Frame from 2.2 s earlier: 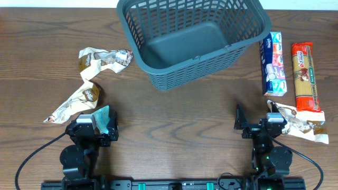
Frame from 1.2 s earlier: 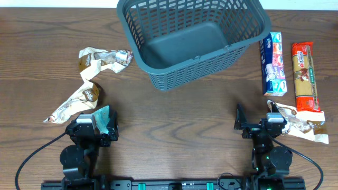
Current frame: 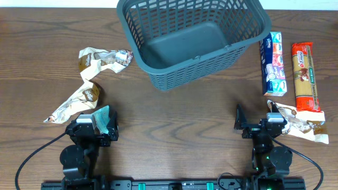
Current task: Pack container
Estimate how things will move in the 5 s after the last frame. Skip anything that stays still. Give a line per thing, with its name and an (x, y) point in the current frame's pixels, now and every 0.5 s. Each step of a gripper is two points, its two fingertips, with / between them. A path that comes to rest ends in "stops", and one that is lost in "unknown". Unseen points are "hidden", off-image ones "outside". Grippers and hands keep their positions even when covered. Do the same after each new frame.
robot's left gripper: (84, 114)/(112, 114) (99, 111)/(125, 117) (110, 114)/(133, 123) (117, 110)/(137, 126) (119, 106)/(138, 129) (134, 52)/(157, 76) (175, 69)/(187, 100) (180, 84)/(189, 114) (196, 97)/(199, 102) (181, 78)/(181, 78) (185, 82)/(186, 82)
robot's right gripper: (241, 106)/(270, 106) (248, 101)/(279, 102) (278, 96)/(319, 100) (262, 93)/(302, 84) (269, 44)/(310, 37) (265, 37)/(305, 29) (246, 52)/(277, 38) (259, 30)/(296, 21) outside outside outside

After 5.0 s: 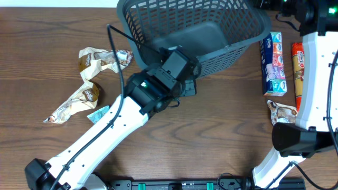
grey plastic basket: (193, 40) (193, 40) (193, 40) (193, 39) (194, 37) (197, 36) (200, 35) stops
robot's left gripper: (185, 82)/(186, 82) (178, 81)/(178, 81) (174, 78)/(174, 78) (171, 76)/(171, 76) (159, 69)/(159, 69) (155, 61)/(156, 61) (151, 60)/(155, 60) (143, 61)/(162, 59) (128, 64)/(154, 62) (84, 80)/(124, 77) (55, 99)/(97, 95)
robot's right gripper: outside (233, 16)/(233, 16) (245, 31)/(245, 31) (246, 34)/(246, 34) (244, 39)/(244, 39) (244, 44)/(244, 44) (240, 42)/(248, 41) (226, 37)/(250, 35) (232, 20)/(259, 14) (319, 22)/outside outside

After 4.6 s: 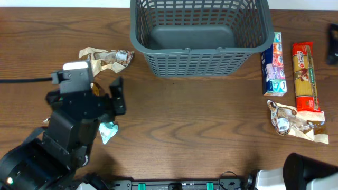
blue tissue multipack: (273, 64) (273, 64) (273, 64) (273, 64) (273, 64) (273, 64) (273, 64) (273, 64) (273, 64) (274, 64) (292, 60)
robot's left gripper: (75, 85)/(115, 81) (54, 100)/(96, 96) (53, 100)/(95, 96) (53, 100)/(96, 96) (53, 101)/(95, 97) (52, 102)/(95, 99) stops
robot's right gripper: outside outside (299, 53)/(333, 47) (289, 48)/(318, 47) (277, 51)/(303, 52) (269, 62)/(292, 64) (270, 60)/(294, 62) (262, 58)/(286, 58) (257, 69)/(280, 69) (269, 68)/(271, 68) (287, 70)/(289, 70)

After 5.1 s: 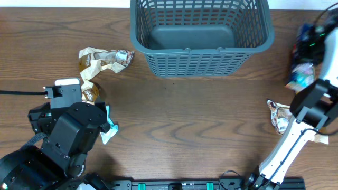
blue tissue multipack: (303, 57) (305, 27) (285, 9) (244, 8) (241, 13) (233, 21) (231, 24) (229, 27) (223, 33) stops
robot's left gripper: (52, 104)/(94, 101) (51, 104)/(94, 100) (51, 104)/(94, 100) (51, 104)/(93, 101) (52, 109)/(94, 107) (52, 109)/(94, 107) (52, 109)/(93, 108) stops
robot's right gripper: (304, 60)/(306, 61) (319, 13)/(322, 14) outside outside (239, 2)/(243, 2) (229, 17)/(233, 17) (228, 23)/(231, 23) (225, 26)/(231, 26) (220, 27)/(234, 27) (218, 17)/(239, 16) outside

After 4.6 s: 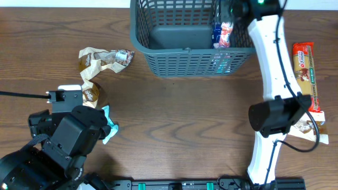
red and yellow spaghetti packet: (305, 77) (305, 77) (305, 77) (305, 77) (305, 77) (305, 77) (305, 77) (305, 77) (305, 77) (308, 72) (305, 48)
robot's right gripper: (219, 10)/(242, 8) outside (323, 14)/outside (311, 50)/outside (311, 54)/outside (306, 66)/(332, 72) (299, 75)/(323, 79) (297, 81)/(321, 85) (296, 85)/(313, 88) (307, 82)/(308, 83) (335, 36)/(336, 36)

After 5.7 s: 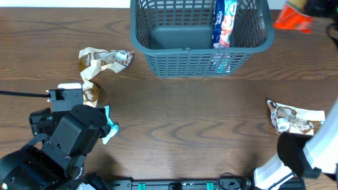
red and yellow spaghetti packet: (299, 6) (249, 9) (238, 14) (236, 20) (233, 26) (230, 34) stops
robot's right gripper: outside outside (237, 10)/(238, 10) (233, 20)/(234, 20) (229, 20)/(241, 20) (226, 9)/(247, 10) outside (332, 21)/outside outside outside (320, 107)/(317, 135)

